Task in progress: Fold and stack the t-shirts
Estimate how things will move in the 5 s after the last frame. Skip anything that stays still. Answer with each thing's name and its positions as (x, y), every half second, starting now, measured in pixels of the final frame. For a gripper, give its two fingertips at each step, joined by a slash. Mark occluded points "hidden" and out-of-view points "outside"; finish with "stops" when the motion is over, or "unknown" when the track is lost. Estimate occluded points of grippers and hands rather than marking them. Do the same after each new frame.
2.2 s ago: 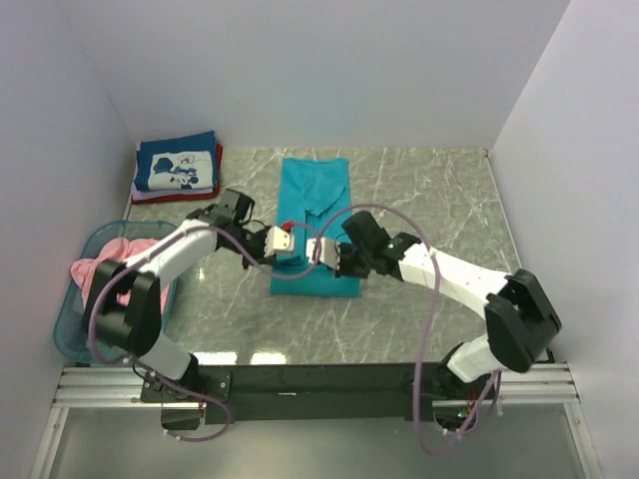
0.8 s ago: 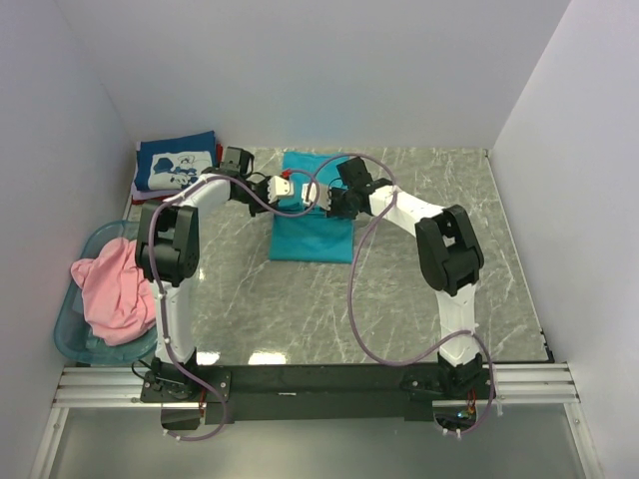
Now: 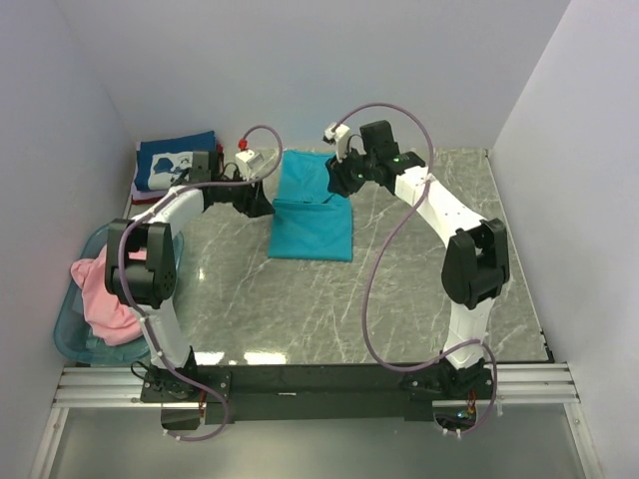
robot's left gripper: (266, 203)/(275, 211) (280, 245)/(282, 244) (275, 256)/(276, 255) (300, 267)/(301, 266) (282, 267)/(284, 265) (277, 214)/(279, 213) (272, 208)/(275, 203) (243, 204)/(251, 219) (262, 251)/(262, 267) (267, 249)/(266, 260) (267, 252)/(267, 252)
robot's right gripper: (328, 191)/(334, 183) (325, 246)/(329, 245) (333, 252)/(335, 252) (309, 266)/(311, 267) (329, 268)/(331, 268) (321, 221)/(323, 222) (322, 213)/(328, 215) (337, 221)/(346, 207) (342, 261)/(343, 249) (341, 258)/(341, 249) (341, 251)/(341, 251)

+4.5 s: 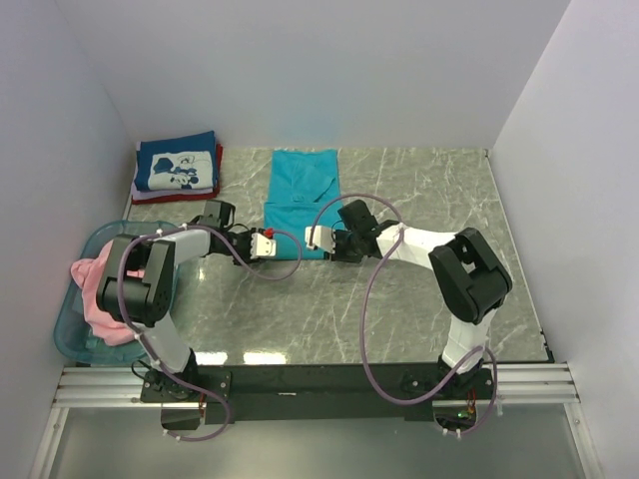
teal t-shirt: (305, 207) (304, 207) (305, 210) (308, 265) (309, 268) (311, 290) (312, 306) stops
robot's left gripper: (267, 249)/(266, 260) (267, 252)/(267, 252) (262, 250)/(262, 250) (258, 277)/(258, 277) (272, 244)/(272, 244) (269, 271)/(269, 272) (276, 259)/(277, 272) (309, 270)/(308, 284) (316, 278)/(315, 284) (313, 291)/(313, 291) (313, 282)/(313, 282)
robot's right gripper: (341, 258)/(341, 249) (341, 251)/(341, 251) (346, 241)/(346, 241) (354, 270)/(354, 270) (352, 254)/(352, 254) (351, 271)/(351, 271) (346, 249)/(349, 246) (324, 247)/(325, 248) (319, 250)/(320, 251) (310, 262)/(310, 263) (305, 281)/(305, 281)

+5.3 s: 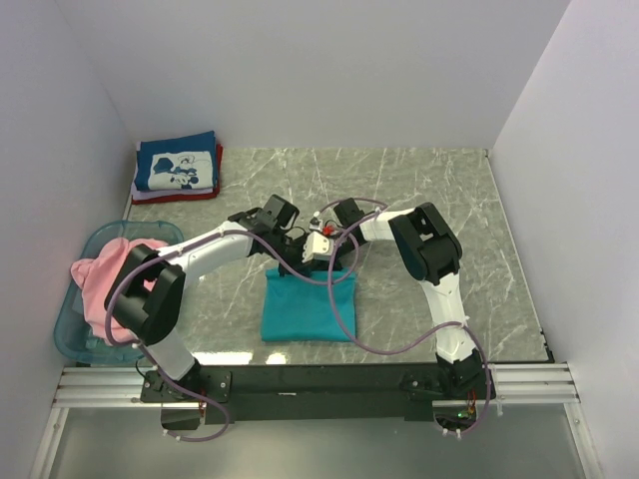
teal t-shirt: (310, 304) (310, 299) (309, 291) (309, 291) (309, 291) (309, 291) (309, 291) (309, 291) (309, 278) (309, 272) (309, 271)
robot's left gripper: (311, 275)/(311, 275) (311, 266)/(311, 266) (308, 253)/(308, 268) (277, 233)/(283, 245) (273, 245)/(281, 251) (272, 252)/(281, 257) (273, 254)/(279, 258) (275, 260)/(275, 260) (268, 245)/(268, 245) (262, 232)/(269, 233) (287, 229)/(295, 228)
robot's right gripper: (305, 281)/(305, 282) (305, 282)/(306, 282) (305, 266)/(310, 266) (329, 223)/(338, 220) (337, 253)/(347, 247) (338, 265)/(346, 259) (343, 265)/(346, 262) (345, 264)/(347, 262) (347, 249)/(347, 249) (342, 233)/(355, 226) (315, 224)/(326, 226)

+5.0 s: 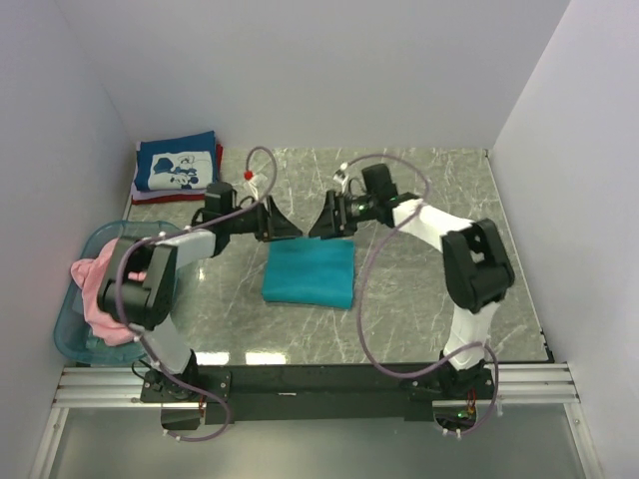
teal t-shirt: (309, 271) (309, 267) (306, 261) (306, 261) (306, 261) (307, 260) (313, 257) (326, 256) stops
robot's left gripper: (293, 236)/(301, 233) (286, 242)/(293, 230) (293, 238)/(294, 238) (286, 274)/(286, 274) (279, 272)/(284, 271) (293, 293)/(299, 284) (279, 284)/(283, 270) (261, 258)/(269, 252) (301, 244)/(308, 235) (280, 216)/(290, 205) (184, 165)/(212, 164)
robot's right gripper: (310, 234)/(321, 237) (319, 232)/(330, 239) (315, 250)/(316, 251) (318, 276)/(318, 276) (306, 273)/(313, 274) (296, 285)/(307, 292) (317, 282)/(326, 289) (336, 269)/(344, 271) (348, 290)/(353, 293) (357, 278)/(362, 280) (315, 255)/(321, 249)

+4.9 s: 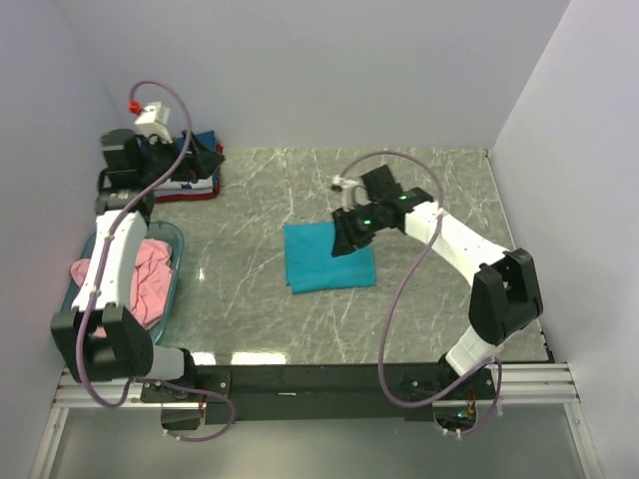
teal t-shirt: (329, 255) (329, 255) (329, 255) (329, 255) (329, 253) (324, 255) (319, 259) (314, 260) (301, 239) (285, 208) (247, 170)
robot's left gripper: (199, 158)/(225, 158) (189, 214)/(216, 206) (186, 223)/(214, 216) (195, 238)/(222, 231) (223, 251)/(244, 240) (260, 263)/(276, 245) (272, 257)/(283, 240) (284, 249)/(290, 240) (283, 237)/(284, 237) (268, 187)/(268, 187) (231, 139)/(231, 139)
robot's right gripper: (333, 254)/(340, 250) (282, 291)/(286, 285) (289, 300)/(294, 293) (292, 292)/(292, 292) (294, 283)/(294, 283) (287, 274)/(287, 274) (273, 266)/(273, 266) (264, 263)/(264, 263) (263, 264)/(273, 254) (319, 229)/(343, 214) (330, 239)/(355, 224)

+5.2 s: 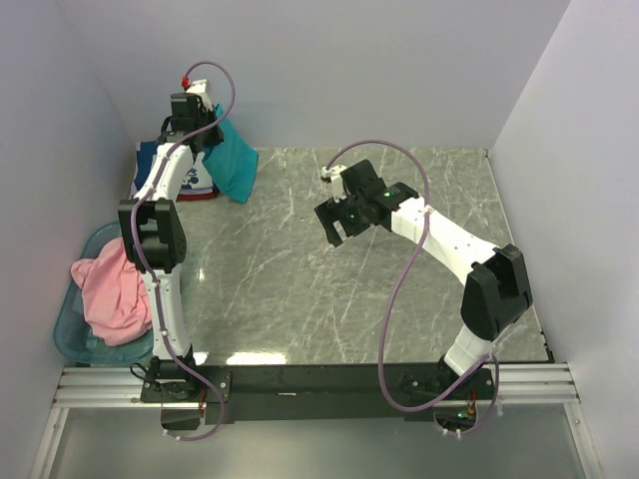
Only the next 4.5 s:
teal t-shirt: (228, 159) (227, 158) (217, 145) (210, 139) (200, 141) (190, 148) (184, 152) (179, 157) stops
robot's left gripper: (223, 135)/(223, 135) (223, 133)/(223, 133) (220, 121)/(221, 121) (208, 113)/(209, 113) (189, 115)/(189, 115) (178, 123)/(179, 123) (160, 136)/(160, 136) (143, 140)/(161, 140) (112, 112)/(147, 115) (183, 140)/(218, 142)
robot's right gripper: (329, 240)/(354, 224) (330, 241)/(355, 225) (330, 241)/(355, 225) (330, 241)/(355, 225) (328, 240)/(354, 224) (327, 241)/(353, 225) (327, 243)/(353, 227) (327, 245)/(352, 229) (354, 215)/(382, 203) (387, 213)/(416, 205)

